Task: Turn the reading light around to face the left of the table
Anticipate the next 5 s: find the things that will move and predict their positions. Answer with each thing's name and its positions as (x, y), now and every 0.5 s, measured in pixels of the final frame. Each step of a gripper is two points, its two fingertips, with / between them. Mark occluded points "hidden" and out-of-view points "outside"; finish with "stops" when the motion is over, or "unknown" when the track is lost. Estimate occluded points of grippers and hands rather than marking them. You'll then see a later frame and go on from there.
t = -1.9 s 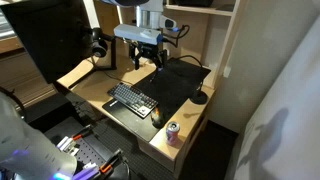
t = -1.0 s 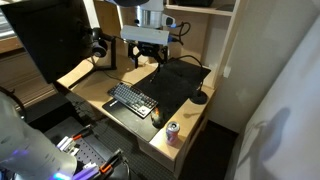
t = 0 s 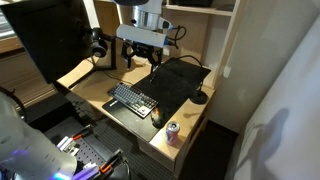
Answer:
gripper: (152, 73)/(131, 68) (151, 73)/(131, 68) (150, 72)/(129, 69) (153, 75)/(132, 72) (151, 85)/(131, 90) (157, 94)/(138, 97) (164, 101)/(146, 103) (165, 100)/(147, 102) (162, 86)/(144, 88) (160, 66)/(142, 65) (161, 66)/(145, 62)

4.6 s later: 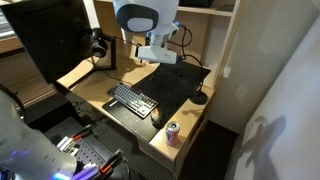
black gooseneck reading lamp: (187, 80) (187, 80) (187, 80) (187, 80) (187, 80) (188, 77) (191, 74) (192, 71) (191, 67) (188, 65) (181, 67)
gripper: (160, 65)/(143, 63) (162, 66)/(145, 62) (167, 70)/(149, 67) (166, 77)/(149, 71) (169, 73)/(155, 68) (166, 65)/(161, 63) (170, 59)/(169, 59) (172, 53)/(171, 52) (174, 44)/(173, 43) (175, 39)/(174, 39) (176, 48)/(175, 47)

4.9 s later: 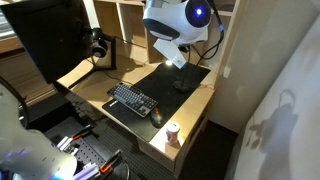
black gooseneck reading lamp: (181, 67) (181, 65) (181, 63) (178, 66) (174, 74) (173, 76) stops
gripper: (175, 47)/(174, 46) (180, 44)/(179, 44) (179, 38)/(178, 38) (177, 47)/(176, 47) (167, 66)/(166, 66) (167, 67)/(166, 67) (161, 73)/(153, 72) (149, 63)/(132, 56) (154, 69)/(138, 61) (173, 74)/(157, 67) (176, 77)/(161, 71)

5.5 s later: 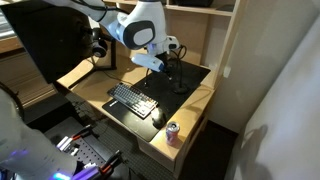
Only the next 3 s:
black gooseneck reading lamp: (170, 75) (168, 73) (167, 72) (167, 71) (167, 71) (166, 70) (168, 68)
gripper: (170, 81)/(156, 76) (157, 80)/(144, 76) (160, 68)/(148, 62) (165, 64)/(153, 57) (164, 66)/(153, 59) (154, 66)/(143, 59) (163, 60)/(153, 52)

